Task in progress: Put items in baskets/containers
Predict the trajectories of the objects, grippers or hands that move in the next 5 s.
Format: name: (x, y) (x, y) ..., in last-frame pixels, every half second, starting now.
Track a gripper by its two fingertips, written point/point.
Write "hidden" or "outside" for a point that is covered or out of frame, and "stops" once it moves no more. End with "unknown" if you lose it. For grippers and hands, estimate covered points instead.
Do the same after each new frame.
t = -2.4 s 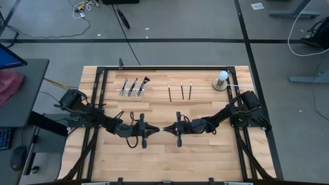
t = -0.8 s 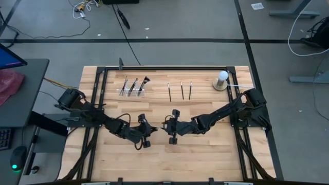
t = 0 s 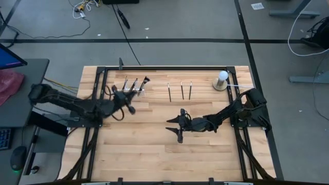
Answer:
robot's left gripper: (137, 92)/(137, 93) (125, 78)/(126, 78) (124, 76)/(125, 76) (124, 77)/(125, 78) (124, 78)/(125, 78) (125, 79)/(126, 79) (125, 79)/(126, 80) (126, 81)/(127, 82) (126, 82)/(128, 83) (123, 78)/(127, 82) (136, 88)/(140, 92)
robot's right gripper: (166, 128)/(167, 121) (166, 127)/(167, 122) (166, 127)/(167, 122) (166, 127)/(167, 122) (166, 127)/(167, 122) (166, 127)/(167, 122) (166, 127)/(167, 122) (166, 127)/(167, 122) (166, 127)/(167, 122) (166, 127)/(167, 122) (177, 116)/(179, 111)

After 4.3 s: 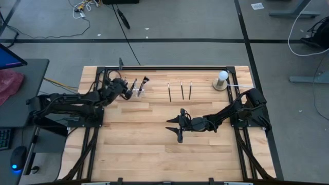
slim black makeup brush: (190, 91) (190, 91) (190, 91) (190, 91) (190, 94) (191, 97) (191, 106) (191, 116) (182, 124) (174, 131) (174, 132)
robot's left gripper: (124, 80)/(128, 83) (129, 80)/(134, 84) (142, 99)/(145, 104) (147, 106)/(150, 111) (147, 105)/(150, 110) (147, 107)/(150, 112) (147, 107)/(150, 112) (147, 107)/(150, 112) (148, 108)/(151, 113) (157, 122)/(157, 129) (163, 129)/(162, 136)
robot's right gripper: (166, 127)/(167, 122) (170, 122)/(171, 117) (184, 104)/(188, 100) (187, 88)/(193, 85) (189, 90)/(191, 89) (192, 98)/(192, 97) (193, 107)/(193, 106) (190, 117)/(191, 117) (181, 124)/(181, 124) (172, 131)/(172, 130) (171, 133)/(171, 132)

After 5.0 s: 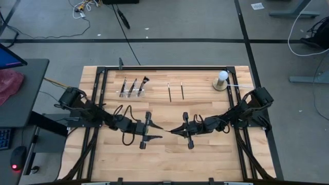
slim black makeup brush: (174, 132) (174, 132) (174, 133) (167, 128) hidden hidden hidden hidden hidden (139, 86) (139, 86)
robot's left gripper: (163, 129)/(162, 136) (167, 129)/(167, 136) (171, 133)/(171, 135) (169, 132)/(169, 132) (154, 101)/(154, 101) (138, 83)/(139, 83) (137, 81)/(138, 82) (140, 87)/(140, 88) (140, 85)/(142, 87) (143, 75)/(146, 79) (152, 101)/(155, 106)
robot's right gripper: (171, 133)/(171, 132) (171, 133)/(171, 132) (171, 133)/(171, 133) (172, 132)/(171, 130) (176, 132)/(175, 128) (175, 132)/(175, 128) (175, 132)/(175, 128) (175, 132)/(174, 128) (175, 132)/(174, 127) (175, 132)/(174, 127) (179, 128)/(180, 123)

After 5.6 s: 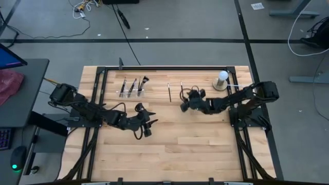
slim black makeup brush: (182, 90) (182, 90) (182, 90) (181, 104) (181, 117) (179, 129) (172, 133) (170, 134) (164, 129) (154, 120) (144, 108)
robot's left gripper: (156, 114)/(158, 120) (156, 114)/(158, 119) (156, 114)/(158, 119) (156, 114)/(158, 119) (157, 113)/(158, 119) (157, 119)/(158, 125) (160, 129)/(160, 136) (166, 130)/(166, 137) (166, 135)/(166, 138) (164, 130)/(164, 131) (139, 100)/(139, 100)
robot's right gripper: (182, 97)/(186, 94) (180, 92)/(185, 88) (179, 92)/(182, 91) (181, 102)/(181, 101) (181, 119)/(181, 118) (178, 131)/(178, 131) (170, 138)/(170, 138) (169, 135)/(169, 134) (169, 135)/(169, 134) (170, 133)/(169, 131) (172, 127)/(173, 122)

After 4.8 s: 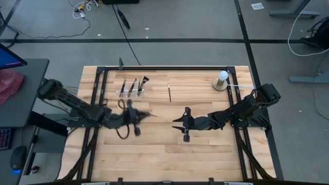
slim black makeup brush: (148, 114) (138, 99) (131, 86) (131, 87) (131, 88) (132, 88) hidden (132, 88) stops
robot's left gripper: (152, 115)/(152, 115) (128, 85)/(129, 86) (129, 82)/(130, 83) (134, 85)/(134, 86) (133, 85)/(134, 85) (130, 81)/(134, 83) (138, 86)/(141, 89) (149, 110)/(150, 114) stops
robot's right gripper: (172, 127)/(173, 122) (172, 126)/(172, 121) (172, 126)/(172, 121) (172, 126)/(172, 121) (172, 126)/(172, 121) (172, 126)/(172, 121) (171, 123)/(172, 118) (171, 116)/(173, 112) (172, 99)/(176, 95) (165, 94)/(171, 89) (167, 93)/(170, 90)

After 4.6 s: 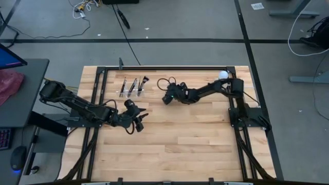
slim black makeup brush: (169, 92) (169, 92) (171, 98) (175, 112) (175, 125) (175, 131) (172, 132) (172, 132) (168, 130) (157, 121) (142, 107)
robot's left gripper: (146, 110)/(148, 113) (146, 110)/(148, 113) (146, 110)/(148, 113) (146, 110)/(148, 114) (157, 119)/(158, 124) (164, 126)/(163, 132) (169, 127)/(168, 136) (170, 133)/(169, 135) (169, 132)/(169, 133) (161, 123)/(162, 124) (135, 97)/(135, 98)
robot's right gripper: (166, 93)/(172, 88) (168, 94)/(170, 92) (170, 101)/(170, 101) (173, 115)/(173, 115) (173, 122)/(173, 122) (174, 132)/(174, 131) (170, 133)/(170, 132) (170, 133)/(170, 133) (169, 132)/(169, 131) (168, 129)/(168, 123) (168, 127)/(168, 121)

